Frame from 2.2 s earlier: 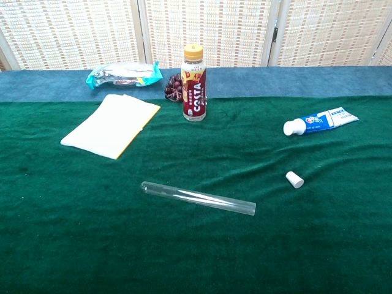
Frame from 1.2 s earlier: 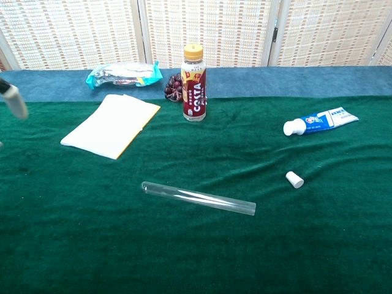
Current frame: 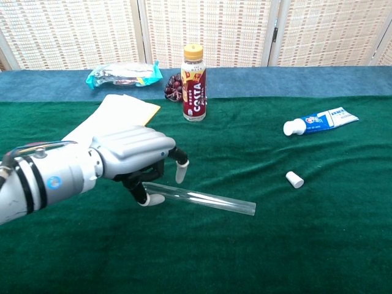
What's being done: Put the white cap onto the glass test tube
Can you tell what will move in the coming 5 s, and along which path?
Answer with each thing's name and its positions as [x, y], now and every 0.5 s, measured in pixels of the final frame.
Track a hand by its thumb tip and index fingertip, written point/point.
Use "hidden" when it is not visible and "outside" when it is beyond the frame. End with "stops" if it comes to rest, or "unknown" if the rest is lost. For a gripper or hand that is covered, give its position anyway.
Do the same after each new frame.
glass test tube: [198, 198] [198, 198] [198, 200] [196, 197] [186, 182] [141, 136] [98, 117] [90, 123] [89, 127] [86, 128] [83, 129]
white cap: [295, 179] [295, 179] [295, 179] [295, 179] [295, 179] [295, 179] [295, 179] [295, 179] [294, 179] [279, 172] [275, 170]
left robot hand: [163, 198]/[179, 181] [180, 202]/[191, 188] [182, 202]/[190, 191] [180, 198]/[187, 188] [169, 182]/[176, 173] [124, 144]/[130, 134] [83, 128]/[90, 118] [75, 134]/[82, 123] [75, 138]/[82, 128] [72, 139]/[79, 129] [70, 140]/[76, 130]
right robot hand: outside outside outside outside outside outside [371, 149]/[334, 140] [353, 178]/[307, 174] [343, 185]/[301, 184] [328, 173]/[288, 172] [314, 165]/[276, 165]

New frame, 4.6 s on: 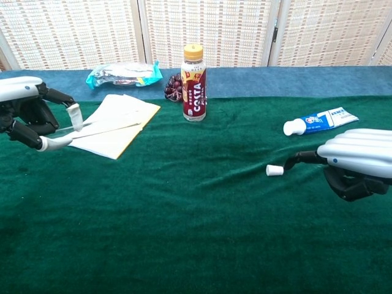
glass test tube: [85, 129] [82, 129] [80, 132] [84, 133] [85, 132] [84, 130] [84, 132] [84, 134] [82, 135] stops
white cap: [275, 170] [275, 170] [276, 170] [285, 170] [290, 169] stops
left robot hand: [72, 140]/[78, 129] [69, 140]/[76, 130] [68, 143]/[74, 134] [71, 144]/[78, 134] [72, 143]/[79, 133] [71, 141]/[78, 131] [71, 143]/[78, 133] [72, 146]/[78, 136] [70, 147]/[76, 137] stops
right robot hand: [325, 170]/[285, 169] [311, 164]/[273, 164] [303, 166]/[269, 165] [322, 165]/[285, 164] [329, 157]/[291, 146] [324, 152]/[290, 127] [318, 167]/[294, 144] [306, 174]/[290, 157] [298, 174]/[286, 160] [292, 172]/[283, 161] [291, 169]/[286, 161]

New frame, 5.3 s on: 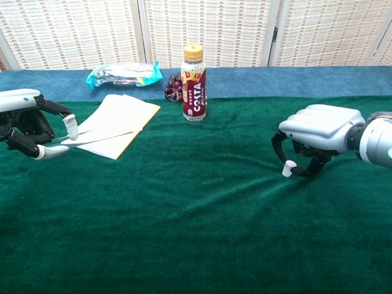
glass test tube: [79, 137] [84, 125] [115, 111] [129, 105] [137, 107] [140, 108] [142, 111] [139, 114] [134, 118] [132, 116] [124, 131]
white cap: [289, 168] [282, 146] [237, 64] [214, 47] [200, 44] [194, 47] [185, 51] [179, 58] [176, 66] [176, 67] [172, 105]
left robot hand: [68, 148]/[74, 138] [71, 137]/[77, 128] [101, 128]/[107, 119] [116, 126]/[121, 117] [124, 129]/[129, 120] [127, 131]/[133, 122] [130, 134]/[135, 125] [130, 134]/[134, 125] [128, 133]/[133, 123] [125, 131]/[130, 122] [114, 143]/[119, 132]
right robot hand: [292, 170]/[286, 162] [286, 146]/[278, 138] [246, 61]/[233, 50] [224, 44]/[210, 33] [208, 41]/[196, 29] [202, 44]/[189, 33] [192, 48]/[179, 37] [186, 56]/[174, 44] [183, 65]/[171, 55] [188, 55]/[157, 35] [233, 25]/[198, 4]

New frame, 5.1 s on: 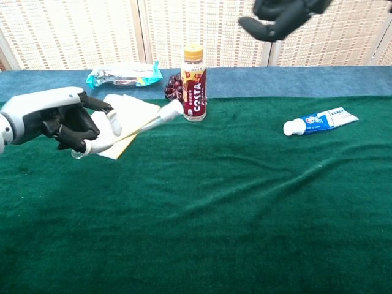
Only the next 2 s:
glass test tube: [123, 133] [129, 162] [132, 168] [138, 167] [138, 167]
white cap: [171, 111] [178, 163] [180, 176] [183, 177] [183, 177]
left robot hand: [112, 145]/[118, 134] [119, 167]/[124, 158] [113, 167]/[123, 149] [102, 154]/[121, 123] outside
right robot hand: [239, 21]/[205, 0] [283, 36]/[247, 1] [303, 42]/[268, 8] [323, 42]/[290, 7] outside

